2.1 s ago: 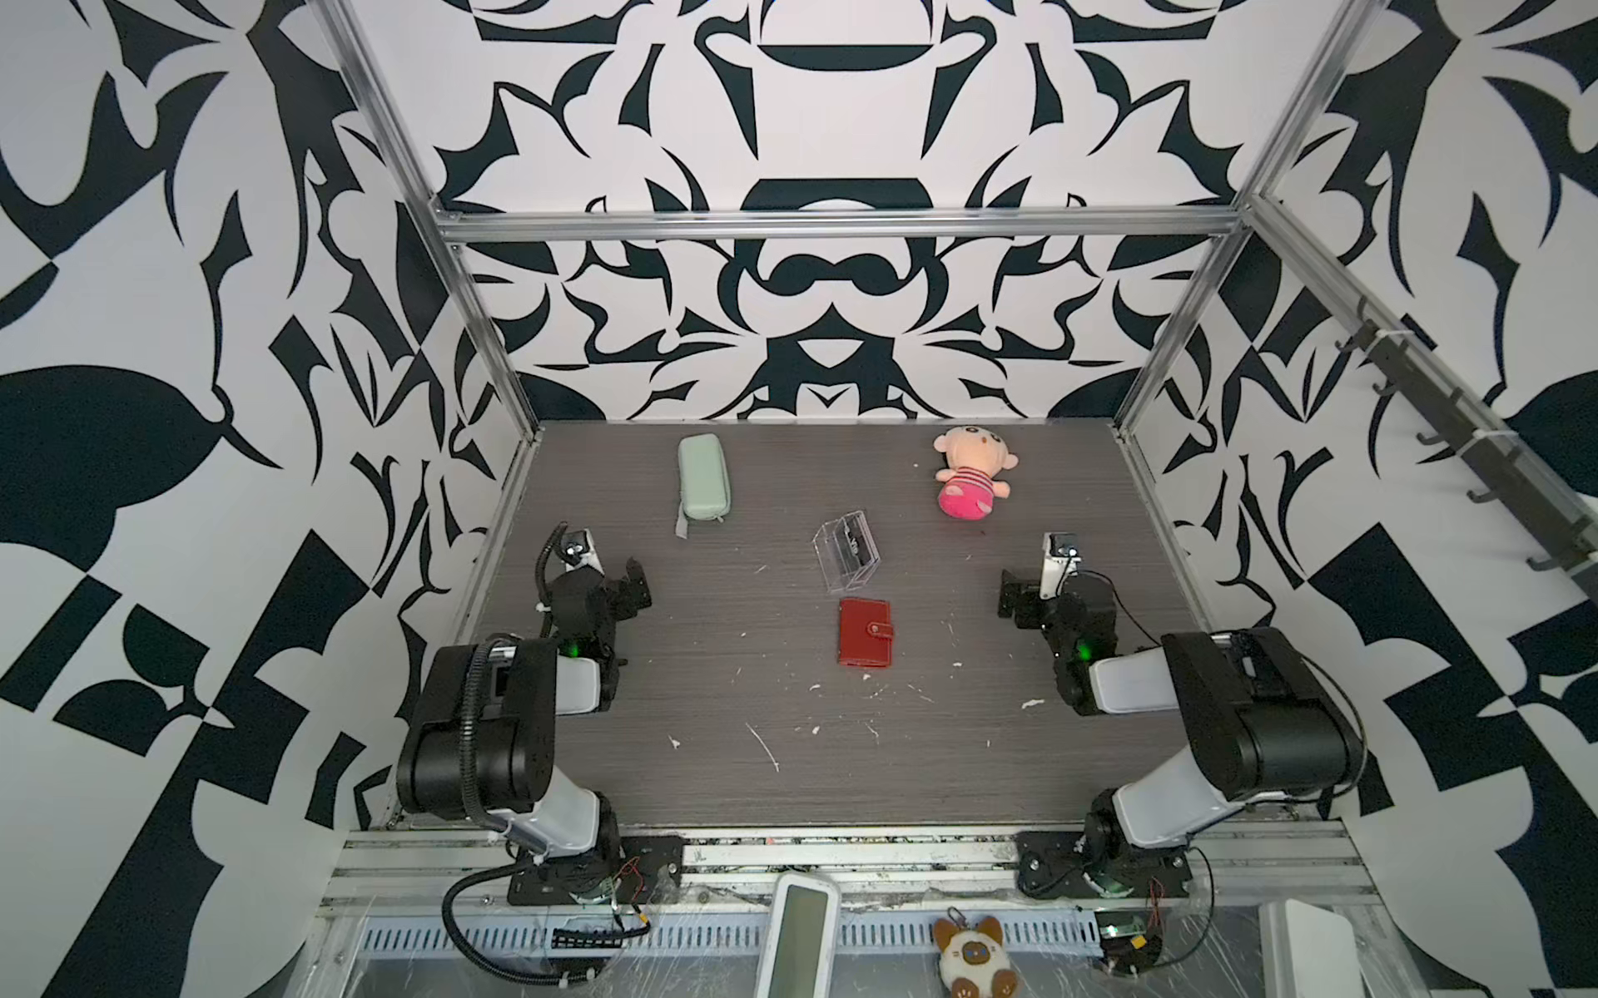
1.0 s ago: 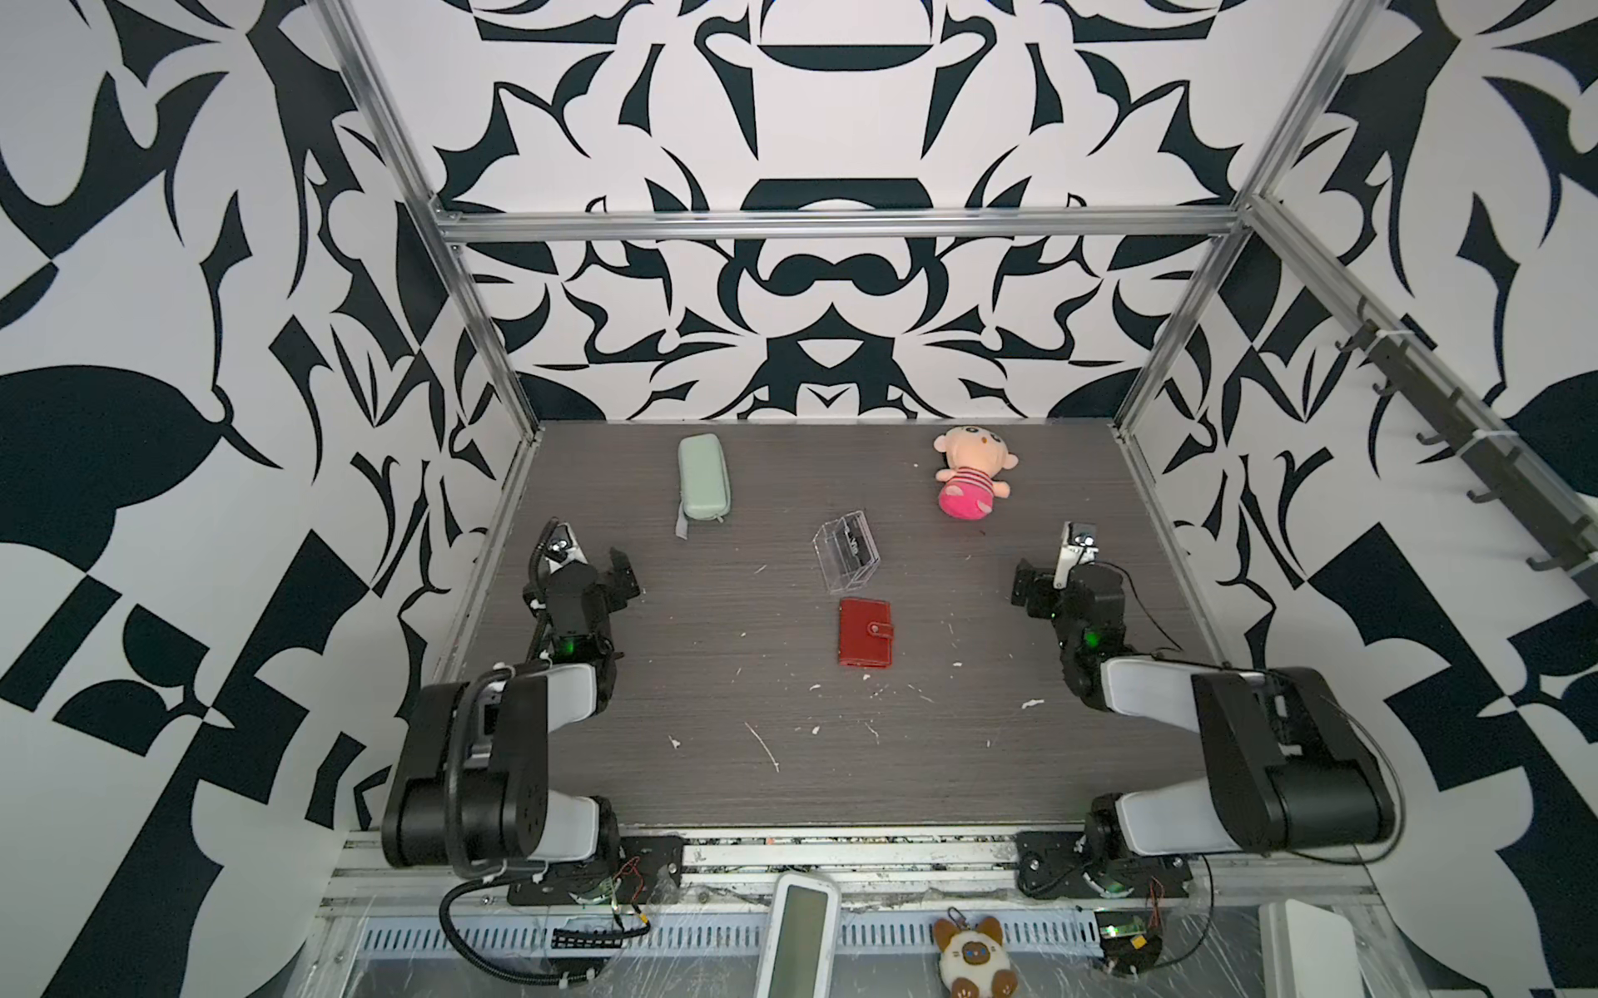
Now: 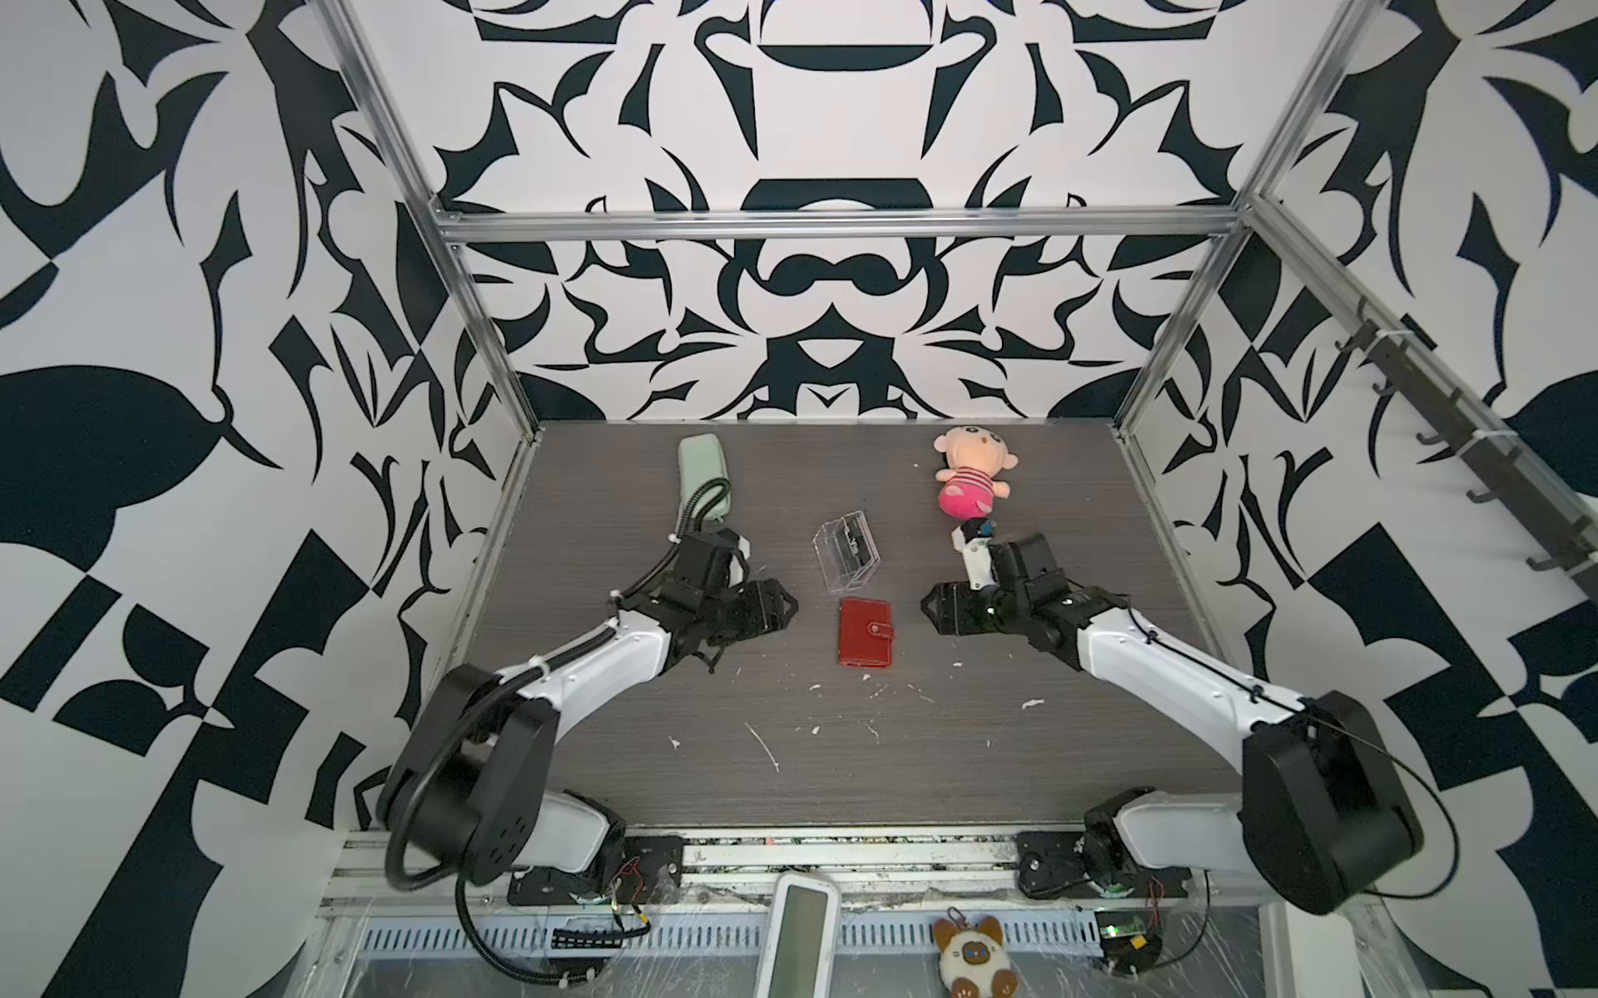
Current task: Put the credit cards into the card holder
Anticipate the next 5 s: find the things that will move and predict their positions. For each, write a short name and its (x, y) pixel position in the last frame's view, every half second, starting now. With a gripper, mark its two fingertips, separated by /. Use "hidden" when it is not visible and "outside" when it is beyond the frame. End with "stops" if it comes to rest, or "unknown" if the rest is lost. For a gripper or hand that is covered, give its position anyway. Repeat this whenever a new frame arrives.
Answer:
robot's left gripper: (756, 616)/(793, 603) (814, 631)/(841, 621) (835, 634)/(855, 625) (847, 635)/(852, 633) (851, 638)/(854, 637) (853, 637)/(855, 636) (849, 635)/(852, 634) (841, 633)/(843, 632) (826, 636)/(853, 629) (834, 631)/(865, 625) (836, 629)/(866, 622)
robot's right gripper: (923, 604)/(960, 602) (886, 630)/(900, 629) (886, 632)/(894, 632) (887, 633)/(894, 633) (869, 621)/(884, 618) (868, 638)/(883, 633) (877, 632)/(878, 631) (892, 619)/(892, 619) (893, 612)/(893, 612) (880, 609)/(880, 609) (874, 607)/(874, 607)

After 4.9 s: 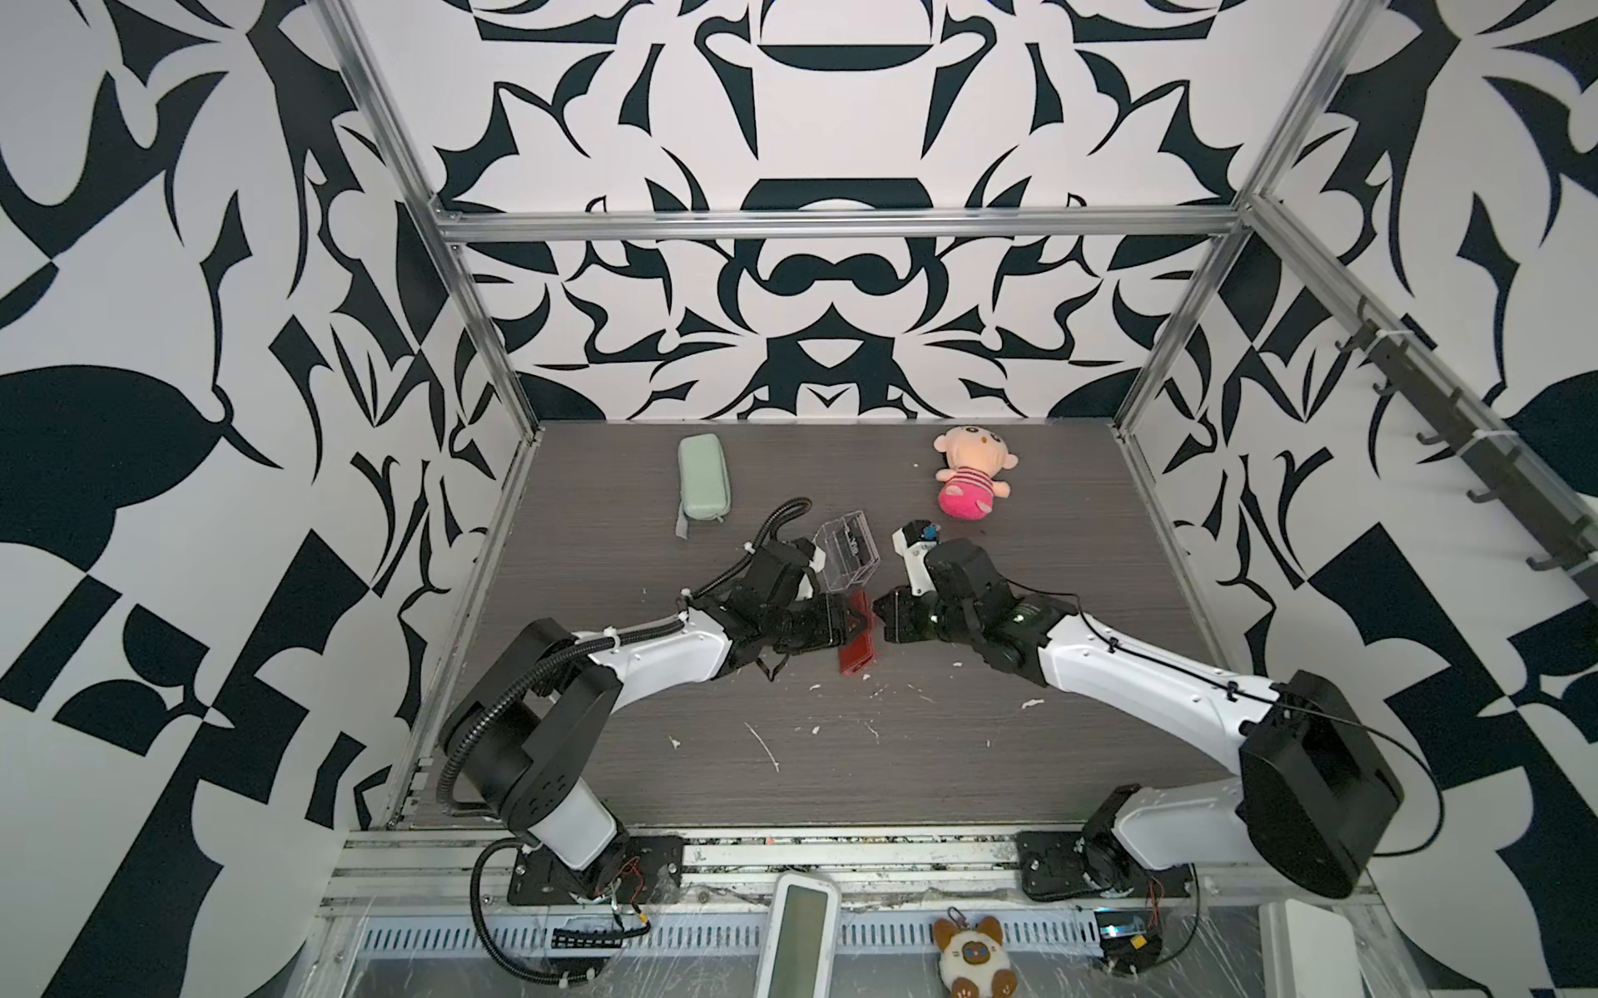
red card holder: (854, 634) (851, 634) (843, 634) (835, 637) (828, 640) stops
robot's left gripper: (835, 629)/(866, 623) (835, 633)/(864, 626) (819, 634)/(845, 628) (787, 633)/(811, 628) (766, 659)/(781, 655) (747, 659)/(773, 653) (769, 612)/(798, 611) (809, 630)/(835, 627) (817, 640)/(839, 637) (821, 643)/(840, 640) (832, 640)/(841, 639)

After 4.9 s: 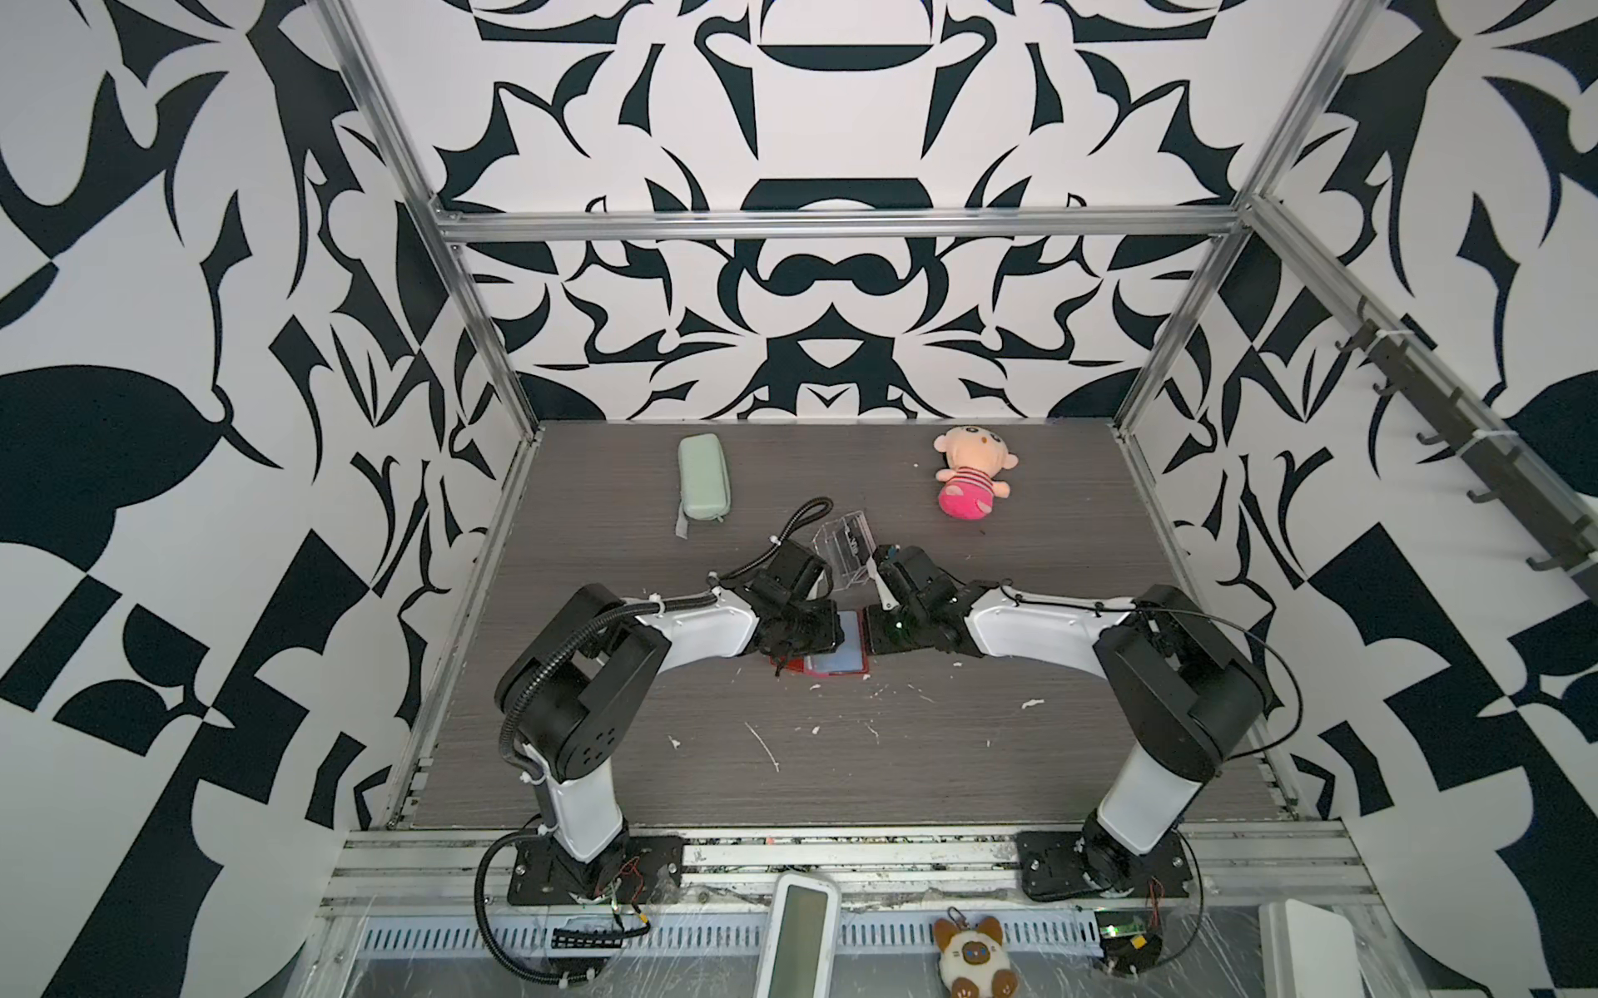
robot's left gripper: (830, 640)/(844, 638) (832, 636)/(833, 636) (830, 635)/(831, 635) (832, 633)/(832, 633) (803, 620)/(821, 616) (786, 620)/(799, 618) (784, 645)/(794, 644) (793, 585)/(810, 582) (801, 550)/(829, 541) stops
robot's right gripper: (867, 635)/(867, 635) (876, 626)/(885, 625) (868, 634)/(872, 633) (852, 645)/(857, 644) (829, 645)/(841, 643) (808, 648)/(821, 646) (821, 635)/(833, 633) (843, 606)/(856, 603) (851, 551)/(870, 548) (850, 536)/(871, 534) (855, 536)/(874, 534)

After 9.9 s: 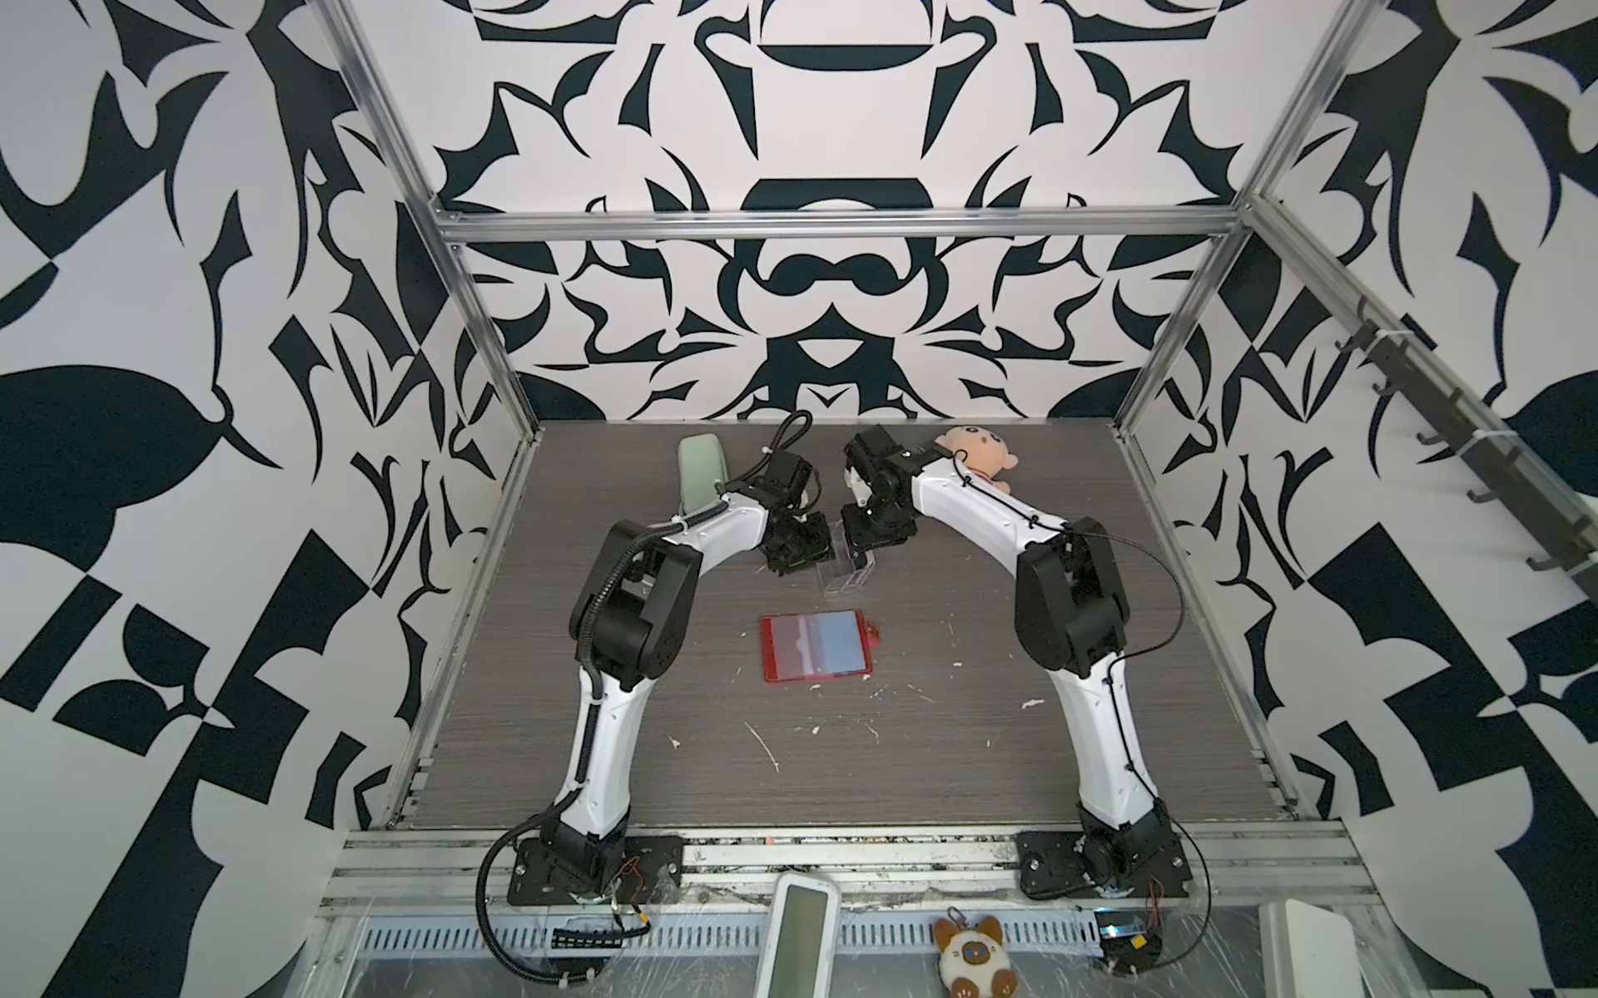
robot's right gripper: (851, 546)/(870, 542) (856, 544)/(872, 541) (858, 545)/(872, 542) (859, 542)/(872, 539) (861, 540)/(873, 537) (862, 539)/(872, 536) (864, 533)/(867, 533) (863, 533)/(866, 532) (864, 533)/(870, 532) (868, 534)/(870, 533) (871, 519)/(871, 519)

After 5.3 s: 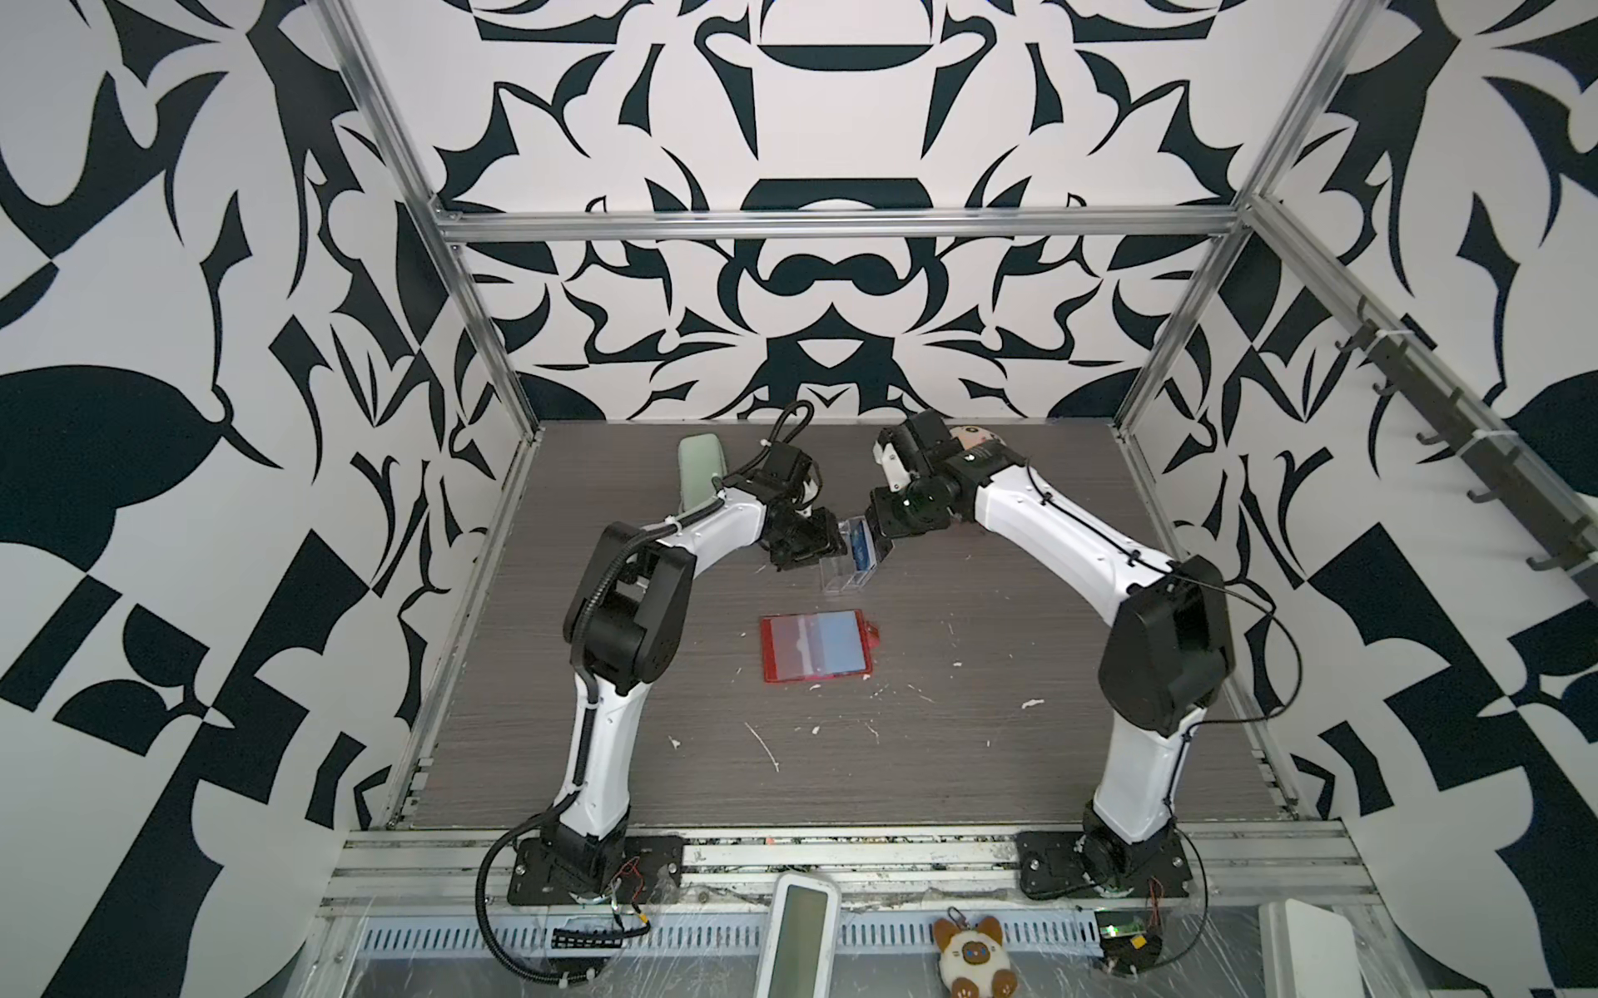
black credit card: (879, 536) (877, 597) (850, 627) (836, 639) (830, 639) (824, 641) stops
robot's left gripper: (817, 558)/(844, 550) (775, 572)/(805, 567) (750, 638)/(771, 633) (753, 646)/(769, 640) (764, 642)/(768, 641) stops
robot's right gripper: (880, 524)/(880, 524) (879, 582)/(879, 582) (857, 618)/(857, 618) (841, 630)/(841, 630) (833, 634)/(833, 634) (828, 634)/(828, 634) (826, 633)/(826, 633) (824, 633)/(824, 633) (822, 634)/(822, 634) (813, 639)/(830, 639) (828, 644)/(854, 639)

